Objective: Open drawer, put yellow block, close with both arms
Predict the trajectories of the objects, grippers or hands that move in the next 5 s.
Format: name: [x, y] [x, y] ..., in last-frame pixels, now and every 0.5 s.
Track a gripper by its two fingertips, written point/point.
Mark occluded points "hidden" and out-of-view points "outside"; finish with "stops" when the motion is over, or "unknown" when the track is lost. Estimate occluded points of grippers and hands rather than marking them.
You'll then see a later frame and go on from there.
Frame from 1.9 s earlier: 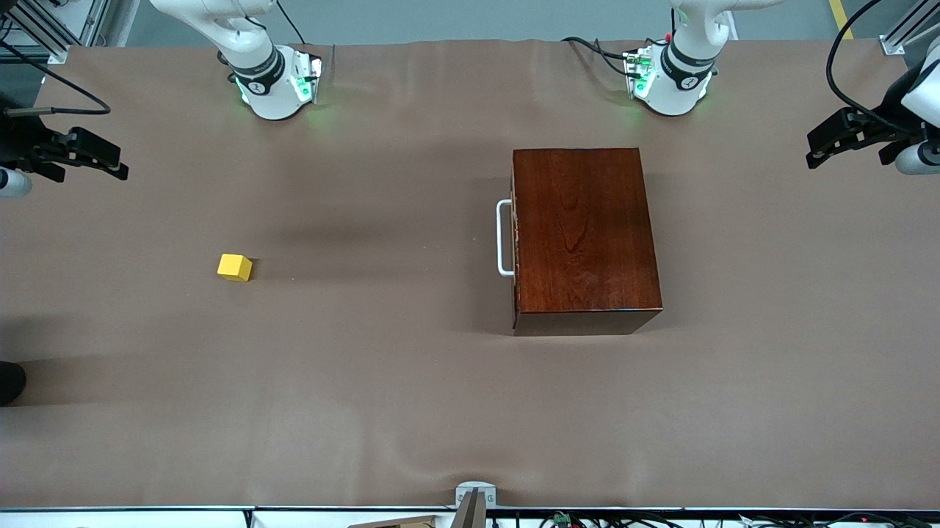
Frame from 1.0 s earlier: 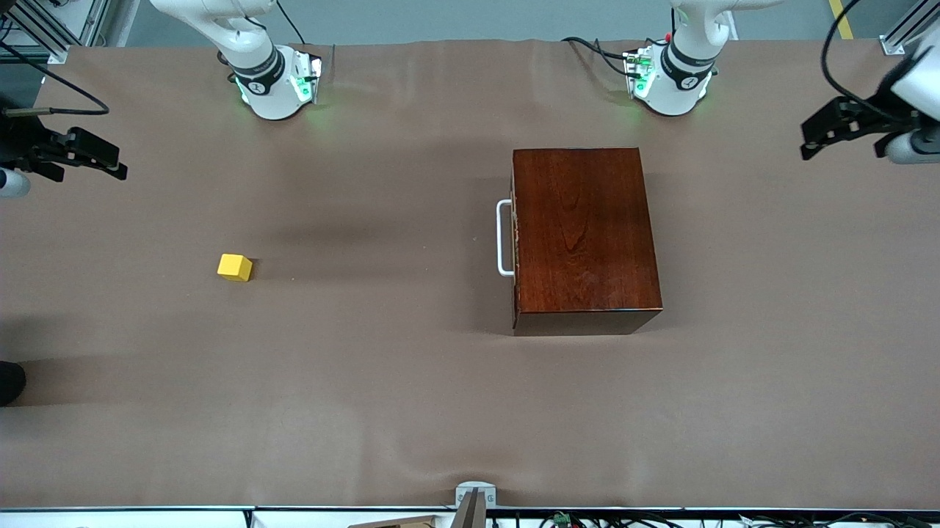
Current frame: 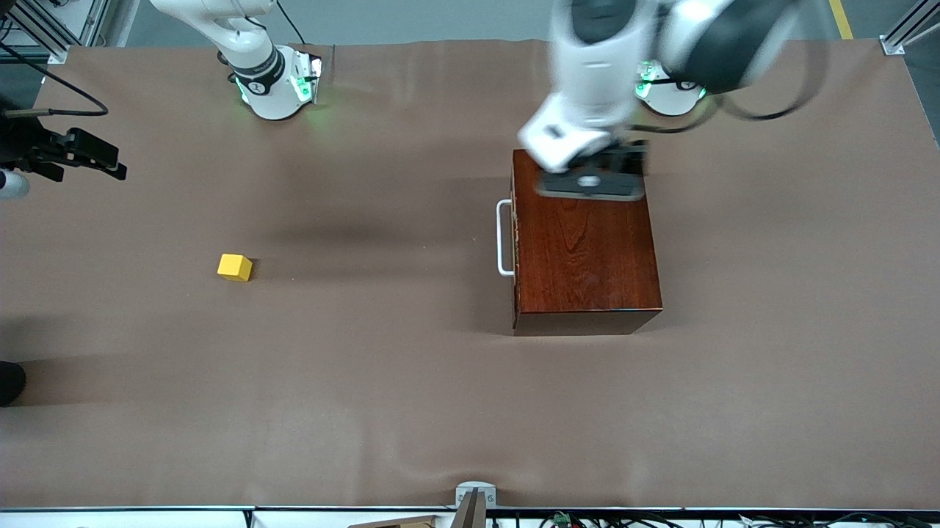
wooden drawer with white handle: [570, 239] [570, 239] [570, 239] [566, 239] [563, 239] [556, 239] [537, 239] [522, 239] [514, 239] stops
robot's left gripper: [558, 179]/[614, 181] [475, 200]/[521, 197] [456, 223]/[497, 217] [466, 234]/[504, 226] [464, 241]/[502, 233] [451, 244]/[489, 235] [431, 246]/[470, 235] [414, 248]/[453, 235] [404, 248]/[443, 234] [390, 242]/[432, 229] [443, 247]/[489, 225]

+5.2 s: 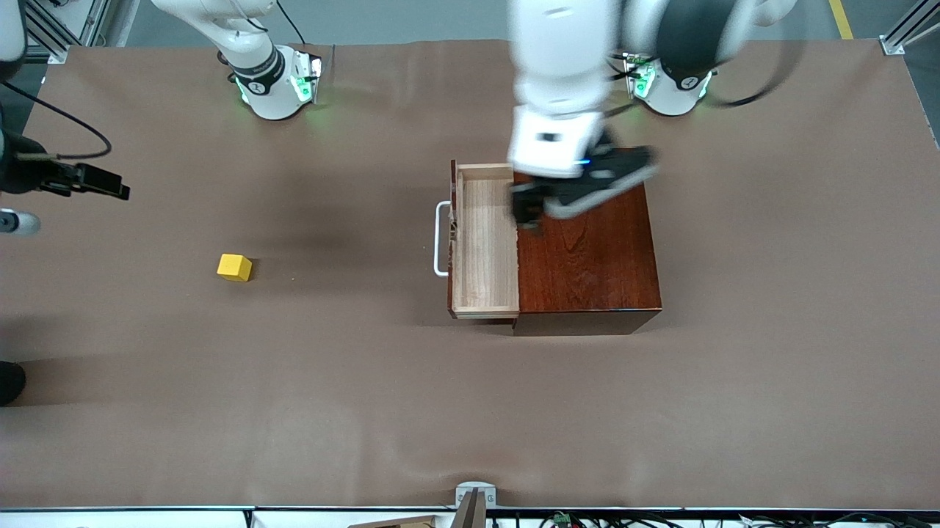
yellow block: [235, 267] [235, 267] [235, 267] [235, 267] [235, 267] [235, 267] [237, 265] [240, 261] [245, 255] [263, 238] [298, 218]
robot's left gripper: [534, 234]/[586, 208] [707, 247]/[769, 222] [808, 208]/[879, 195] [809, 165]/[873, 158] [797, 159]/[862, 160] stops
robot's right gripper: [72, 191]/[126, 194] [99, 218]/[148, 227] [118, 249]/[163, 259] [142, 267]/[183, 277] [169, 268]/[207, 277] [192, 267]/[228, 275] [211, 266]/[243, 272] [218, 268]/[238, 271] [226, 256]/[246, 259] [247, 236]/[268, 245] [276, 213]/[297, 227]

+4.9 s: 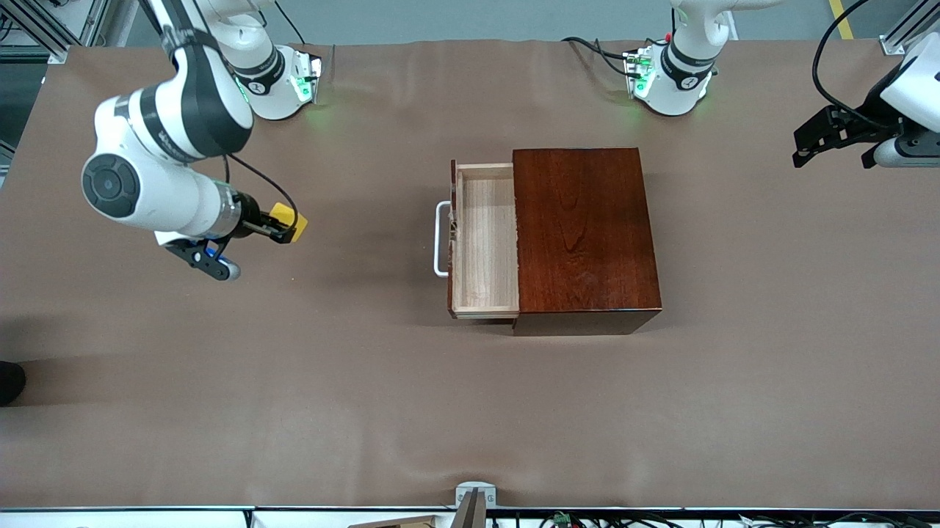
yellow block: [288, 223] [330, 203] [377, 194] [427, 193] [471, 194] [482, 207] [485, 220] [486, 225] stops
robot's left gripper: [798, 163]/[862, 163] [799, 164]/[863, 164] [797, 167]/[860, 167] [794, 172]/[857, 173] [793, 175]/[856, 175] [794, 175]/[857, 175] [779, 173]/[842, 175] [683, 174]/[744, 171] [616, 192]/[673, 187] [528, 179]/[582, 169] [457, 185]/[505, 169]
robot's right gripper: [269, 219]/[291, 231] [308, 200]/[327, 218] [361, 173]/[377, 195] [426, 176]/[436, 200] [461, 182]/[468, 206] [475, 196]/[481, 219] [475, 208]/[480, 231] [477, 214]/[482, 237] [477, 214]/[482, 238] [474, 211]/[481, 249] [422, 228]/[429, 274]

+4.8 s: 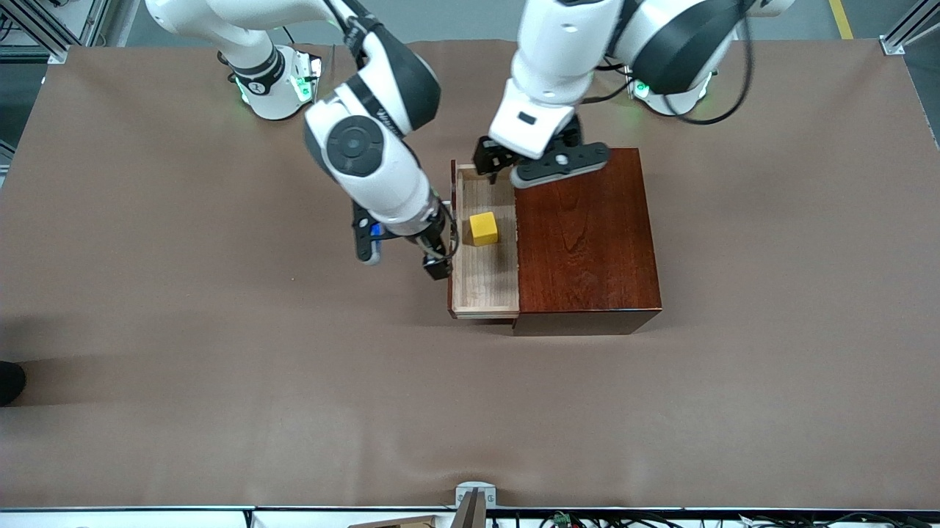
wooden drawer with white handle: [507, 239] [507, 239] [507, 239] [507, 239] [537, 239] [570, 239] stops
robot's left gripper: [489, 180]/[540, 167] [409, 199]/[451, 179] [381, 232]/[415, 211] [397, 252]/[425, 228] [424, 260]/[448, 231] [474, 277]/[493, 243] [462, 275]/[484, 240] [553, 267]/[588, 229] [720, 223]/[772, 195] [821, 178]/[883, 162] [821, 161]/[889, 156]
robot's right gripper: [440, 224]/[446, 269] [399, 231]/[407, 278] [314, 241]/[333, 287] [250, 239]/[283, 277] [171, 220]/[214, 247] [99, 210]/[150, 224] [91, 195]/[144, 200] [83, 187]/[140, 186] stops

